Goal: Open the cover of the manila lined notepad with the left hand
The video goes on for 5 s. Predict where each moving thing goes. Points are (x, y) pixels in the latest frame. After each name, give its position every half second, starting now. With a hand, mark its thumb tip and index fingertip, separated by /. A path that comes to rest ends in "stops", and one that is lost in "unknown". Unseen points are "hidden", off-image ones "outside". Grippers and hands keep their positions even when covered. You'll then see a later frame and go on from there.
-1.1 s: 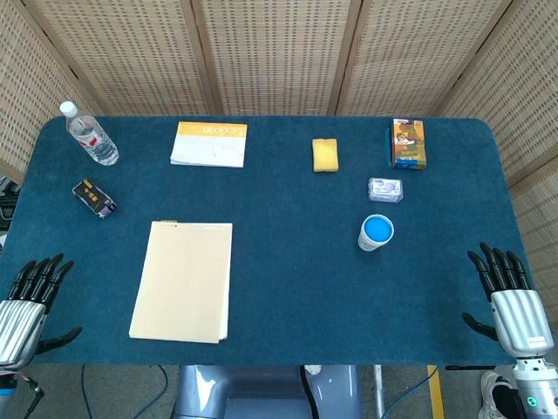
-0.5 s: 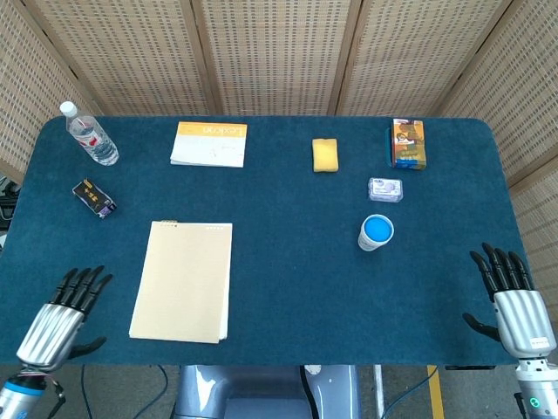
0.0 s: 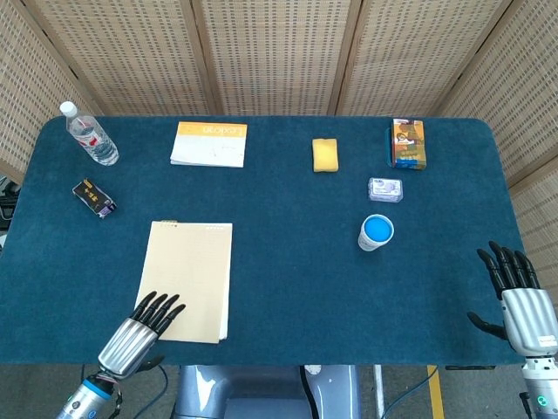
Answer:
manila lined notepad: (183, 282) (183, 282) (183, 282) (183, 281) (184, 279) (185, 276) (186, 272) (186, 270) (187, 268) (187, 269) (189, 275)
left robot hand: (164, 356)/(186, 305) (170, 348)/(189, 298) (169, 342)/(184, 291) (168, 340)/(181, 288) (167, 336)/(180, 284) (166, 332)/(180, 281) (164, 323)/(181, 272) (167, 301)/(183, 247) (167, 300)/(186, 252) (168, 310)/(186, 283) (163, 319)/(173, 304)

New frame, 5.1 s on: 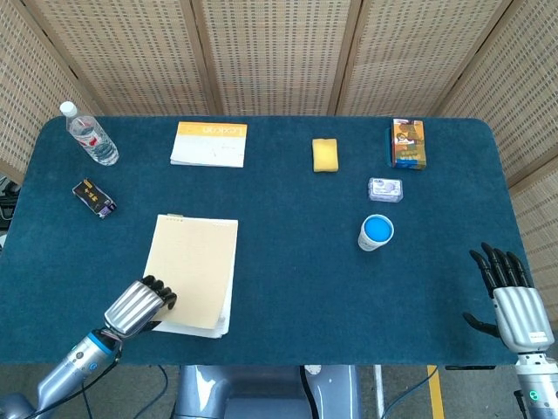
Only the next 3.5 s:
manila lined notepad: (189, 276) (189, 310) (187, 325) (189, 315) (196, 290) (200, 279) stops
left robot hand: (162, 321)/(170, 308) (146, 357)/(157, 344) (149, 340)/(157, 329) (173, 261)/(176, 253) (197, 196)/(202, 170) (189, 187)/(192, 122) (126, 231)/(116, 164) (66, 285)/(44, 218)

